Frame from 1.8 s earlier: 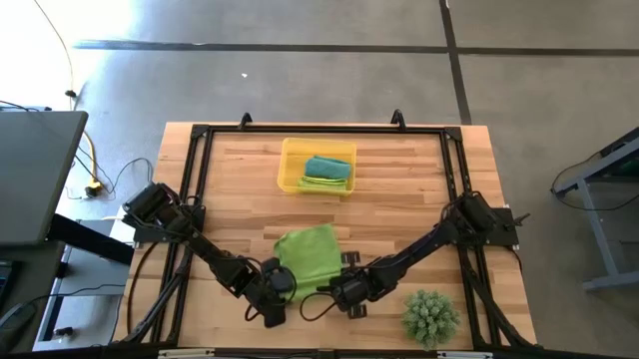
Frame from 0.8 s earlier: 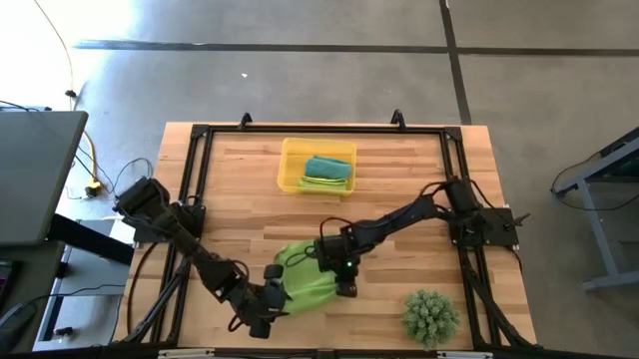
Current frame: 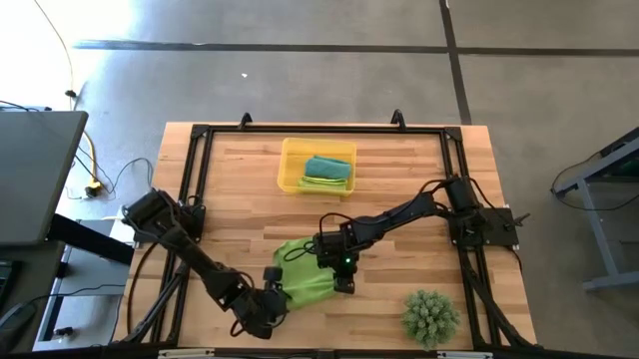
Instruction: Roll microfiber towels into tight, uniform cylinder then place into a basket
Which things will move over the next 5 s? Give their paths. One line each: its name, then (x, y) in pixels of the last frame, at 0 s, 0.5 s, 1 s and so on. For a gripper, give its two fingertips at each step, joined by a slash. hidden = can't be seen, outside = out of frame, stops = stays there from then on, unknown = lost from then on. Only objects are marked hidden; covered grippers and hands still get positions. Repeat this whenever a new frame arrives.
robot's left gripper: (292, 299)/(289, 311) (290, 291)/(290, 297) (284, 306)/(284, 307) (280, 295)/(281, 295) (279, 297)/(279, 297) (280, 296)/(280, 296) (280, 297)/(281, 297) (280, 297)/(281, 297) (282, 304)/(282, 304) (281, 308)/(281, 308) (278, 308)/(279, 312)
robot's right gripper: (338, 291)/(338, 291) (339, 291)/(339, 291) (338, 292)/(338, 292) (335, 292)/(335, 292) (341, 287)/(338, 278) (333, 303)/(329, 296) (331, 296)/(326, 286) (330, 288)/(329, 284) (333, 295)/(333, 294) stops

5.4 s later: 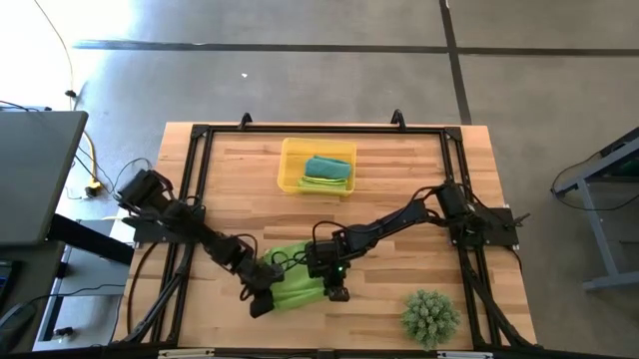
robot's left gripper: (272, 306)/(272, 310) (260, 290)/(261, 294) (279, 307)/(277, 313) (274, 315)/(270, 325) (277, 306)/(274, 316) (272, 294)/(270, 304) (268, 299)/(266, 309) (268, 298)/(267, 308) (269, 299)/(268, 309) stops
robot's right gripper: (329, 294)/(329, 294) (329, 295)/(329, 295) (327, 294)/(327, 294) (325, 294)/(325, 294) (325, 294)/(325, 294) (325, 294)/(325, 294) (333, 298)/(328, 289) (319, 298)/(312, 290) (317, 290)/(311, 277) (322, 281)/(320, 274) (342, 283)/(336, 270)

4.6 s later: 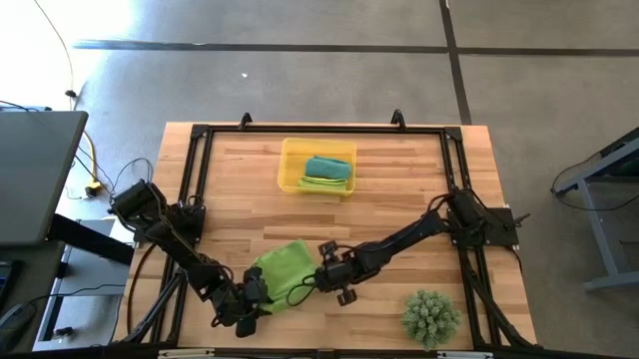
robot's right gripper: (326, 277)/(324, 272) (342, 287)/(335, 274) (318, 295)/(310, 283) (324, 286)/(317, 273) (336, 276)/(331, 262) (317, 292)/(311, 279) (329, 281)/(324, 267) (320, 297)/(316, 282) (316, 291)/(313, 276) (317, 291)/(314, 278) (318, 289)/(318, 288)

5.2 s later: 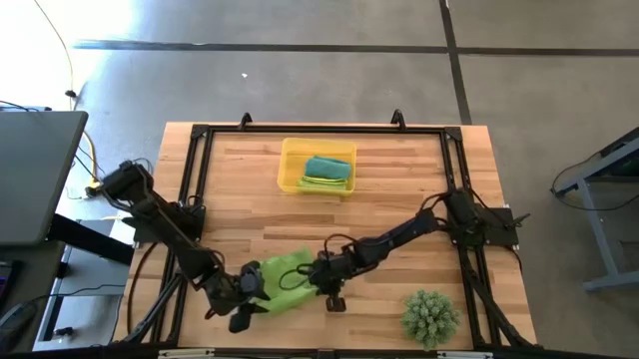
robot's left gripper: (269, 302)/(268, 312) (275, 300)/(273, 311) (278, 304)/(275, 318) (271, 299)/(270, 312) (271, 300)/(270, 313) (271, 300)/(270, 313) (272, 299)/(272, 312) (271, 300)/(270, 313) (267, 300)/(266, 314) (281, 300)/(281, 314) (274, 294)/(274, 307)
robot's right gripper: (320, 294)/(320, 294) (319, 294)/(319, 294) (318, 289)/(318, 289) (316, 289)/(316, 287) (333, 287)/(330, 278) (315, 291)/(312, 283) (318, 290)/(313, 278) (318, 285)/(316, 281) (320, 294)/(320, 294) (321, 288)/(321, 287) (321, 287)/(321, 286)

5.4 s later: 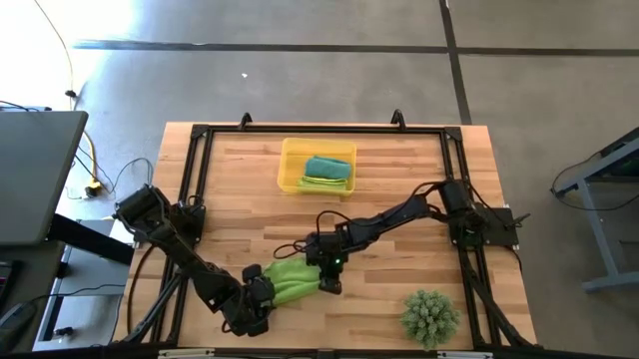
green microfiber towel: (291, 282) (289, 289) (287, 294) (286, 296) (285, 296) (282, 294) (281, 293) (280, 292) (282, 292) stops
robot's left gripper: (271, 296)/(273, 308) (266, 314)/(267, 316) (264, 321)/(264, 322) (266, 319)/(266, 319) (266, 318)/(266, 319) (261, 315)/(261, 317) (258, 304)/(257, 305) (243, 317)/(243, 321) (247, 329)/(246, 336) (266, 307)/(264, 316) (264, 316)/(263, 326)
robot's right gripper: (319, 288)/(319, 284) (317, 257)/(316, 251) (309, 298)/(307, 291) (313, 302)/(310, 295) (316, 308)/(310, 296) (313, 296)/(311, 290) (312, 293)/(312, 293) stops

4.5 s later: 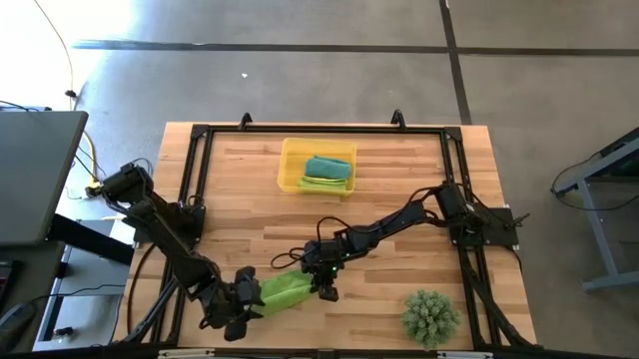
robot's left gripper: (266, 307)/(264, 316) (264, 316)/(263, 326) (264, 319)/(264, 329) (265, 318)/(265, 328) (266, 318)/(266, 328) (261, 324)/(259, 335) (264, 324)/(261, 335) (274, 304)/(273, 316) (264, 308)/(264, 319) stops
robot's right gripper: (314, 289)/(314, 289) (313, 289)/(312, 288) (318, 289)/(312, 280) (310, 302)/(304, 294) (309, 294)/(303, 286) (309, 286)/(309, 285) (316, 297)/(316, 297) (315, 295)/(315, 294) (312, 294)/(311, 292) (320, 294)/(314, 286) (319, 289)/(311, 278)

